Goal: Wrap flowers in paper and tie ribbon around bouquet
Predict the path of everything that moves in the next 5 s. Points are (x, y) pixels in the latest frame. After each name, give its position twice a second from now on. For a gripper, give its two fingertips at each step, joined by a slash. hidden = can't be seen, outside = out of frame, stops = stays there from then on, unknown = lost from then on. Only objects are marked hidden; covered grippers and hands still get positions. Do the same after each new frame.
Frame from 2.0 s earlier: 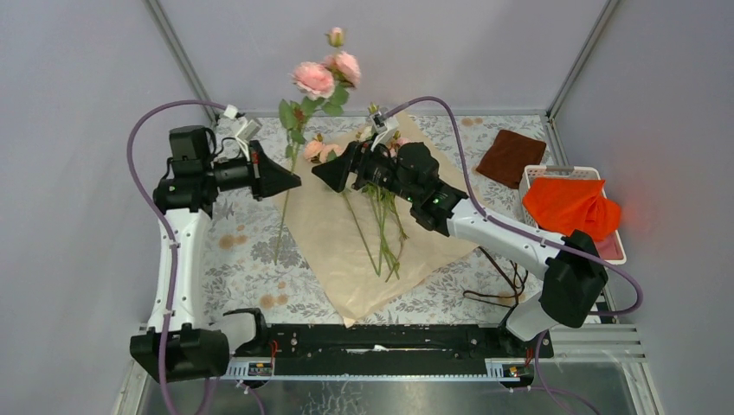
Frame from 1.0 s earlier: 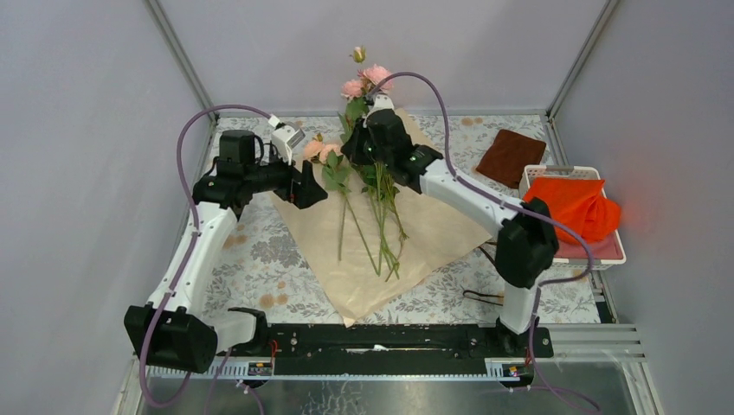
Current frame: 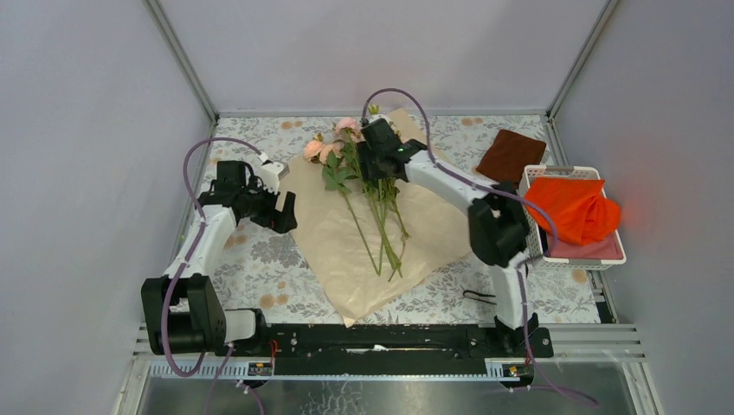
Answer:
peach rose stem: (342, 189) (342, 189) (353, 188) (359, 187) (351, 186) stops
beige and peach wrapping paper: (381, 216) (381, 216) (381, 216) (381, 216) (381, 216) (381, 216) (381, 216) (381, 216) (381, 215) (382, 211) (387, 201)
robot's left gripper: (273, 212)/(297, 224) (300, 182)/(308, 185) (330, 177)/(337, 181) (341, 172)/(348, 176) (325, 157)/(340, 170) (307, 204)/(320, 224) (328, 259)/(326, 284) (351, 293)/(336, 318) (355, 301)/(344, 316) (358, 288)/(358, 288) (363, 229)/(363, 229)
robot's right gripper: (366, 174)/(382, 170) (406, 168)/(411, 168) (395, 192)/(397, 192) (377, 189)/(379, 189) (379, 210)/(392, 198) (422, 292)/(414, 269) (433, 278)/(424, 256) (426, 278)/(420, 255) (418, 272)/(416, 247) (409, 213)/(430, 198) (401, 217)/(418, 215)

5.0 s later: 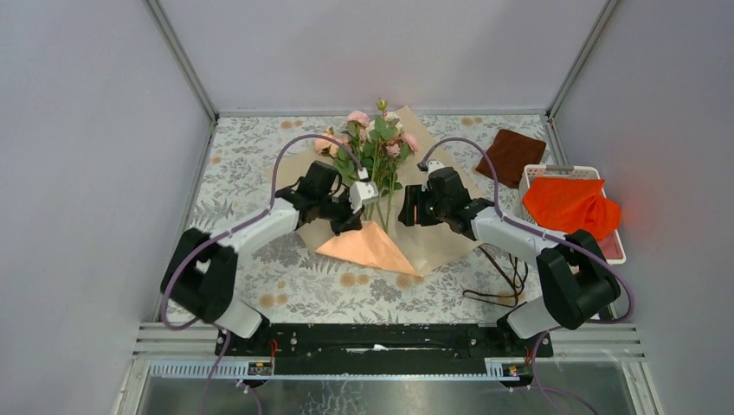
robot's left gripper: (362, 227)/(362, 227) (360, 218)/(360, 218) (357, 214)/(357, 214) (326, 230)/(330, 253) (323, 257)/(323, 257) (323, 266)/(323, 266) (322, 249)/(327, 263) (337, 247)/(337, 247) (337, 247)/(337, 247) (332, 243)/(334, 245) (351, 247)/(352, 250)
robot's right gripper: (400, 218)/(417, 216) (379, 236)/(395, 229) (381, 251)/(381, 251) (381, 251)/(381, 251) (381, 258)/(381, 258) (388, 261)/(388, 261) (391, 256)/(391, 256) (390, 252)/(390, 252) (393, 232)/(396, 231) (381, 259)/(381, 259) (381, 259)/(381, 259)

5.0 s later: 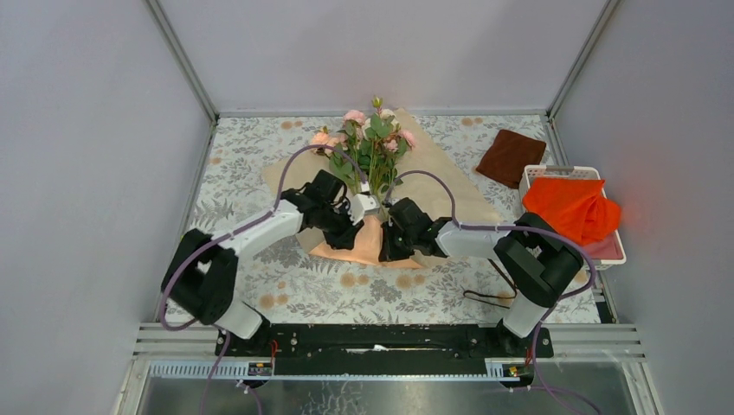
robot's left gripper: (351, 244)/(352, 247) (340, 253)/(341, 255) (299, 247)/(300, 248) (339, 255)/(340, 259) (334, 257)/(334, 260) (334, 257)/(334, 259) (312, 258)/(312, 261) (328, 244)/(329, 245) (320, 250)/(321, 252) (349, 229)/(351, 233) (379, 237)/(382, 244)
robot's right gripper: (381, 259)/(381, 259) (382, 259)/(382, 259) (382, 259)/(382, 259) (382, 259)/(382, 259) (394, 263)/(394, 263) (422, 265)/(422, 265) (422, 266)/(422, 266) (421, 265)/(421, 265) (421, 265)/(421, 265) (421, 265)/(421, 265) (431, 264)/(432, 264)

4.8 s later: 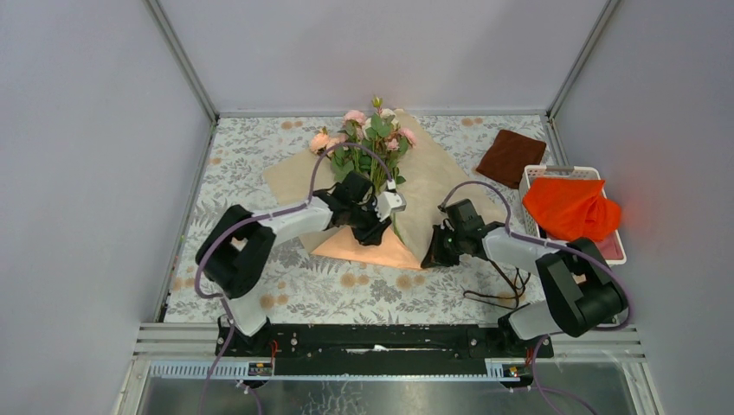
beige and peach wrapping paper: (384, 198) (384, 198) (384, 198) (384, 197) (383, 197) (381, 195) (376, 193) (370, 191) (370, 189) (378, 190) (371, 190)
robot's right gripper: (423, 265)/(423, 265) (441, 248)/(467, 259) (467, 233)/(480, 249) (460, 222)/(471, 235) (450, 230)/(458, 243) (447, 214)/(447, 214) (413, 201)/(413, 201) (405, 197)/(411, 198) (414, 245)/(433, 252) (414, 246)/(426, 252) (416, 245)/(416, 245)

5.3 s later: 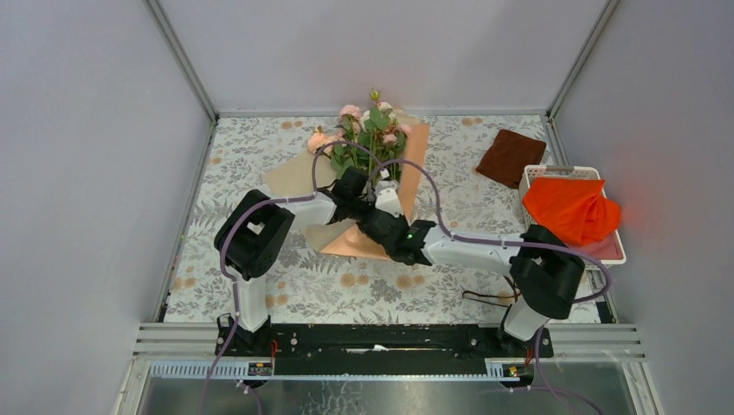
beige and peach wrapping paper: (357, 189) (365, 188) (377, 189) (376, 188) (372, 186) (355, 181) (354, 180) (354, 180) (354, 180) (351, 182) (348, 185)
robot's left gripper: (383, 230)/(387, 236) (383, 229)/(388, 235) (383, 229)/(388, 235) (383, 229)/(388, 235) (383, 228)/(388, 234) (372, 222)/(379, 228) (340, 180)/(354, 185) (363, 195)/(376, 195) (374, 182)/(374, 182) (336, 190)/(336, 190) (331, 194)/(331, 194)
robot's right gripper: (397, 235)/(397, 235) (403, 244)/(416, 241) (402, 252)/(427, 258) (413, 249)/(419, 251) (415, 243)/(415, 243) (399, 244)/(399, 244) (396, 244)/(396, 244) (396, 244)/(396, 244) (396, 244)/(396, 244) (379, 253)/(391, 230) (358, 224)/(371, 214)

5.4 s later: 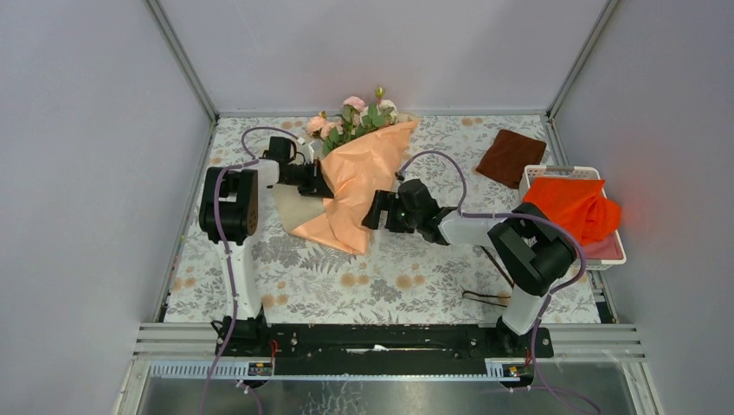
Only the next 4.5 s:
pink rose stem with bud: (359, 155) (358, 159) (356, 178) (356, 181) (354, 181) (351, 180) stops
peach rose stem: (337, 166) (335, 172) (333, 198) stops
bunch of pale pink roses: (373, 164) (373, 168) (372, 185) (372, 188) (371, 188) stops
beige and peach wrapping paper: (345, 187) (345, 192) (349, 215) (350, 219) (350, 219) (350, 219) (347, 218) (346, 218) (345, 217) (342, 213)
robot's left gripper: (331, 195)/(331, 195) (330, 201)/(330, 201) (345, 239)/(345, 239) (346, 238)/(346, 238) (346, 238)/(346, 238) (346, 238)/(346, 238) (343, 234)/(343, 234) (336, 216)/(343, 215) (338, 199)/(338, 199) (329, 206)/(329, 206)
robot's right gripper: (363, 223)/(387, 226) (371, 234)/(371, 234) (399, 259)/(399, 259) (388, 216)/(389, 216) (398, 168)/(398, 168) (403, 149)/(410, 153) (383, 215)/(386, 215) (382, 267)/(382, 267) (385, 267)/(385, 267) (395, 275)/(395, 275)

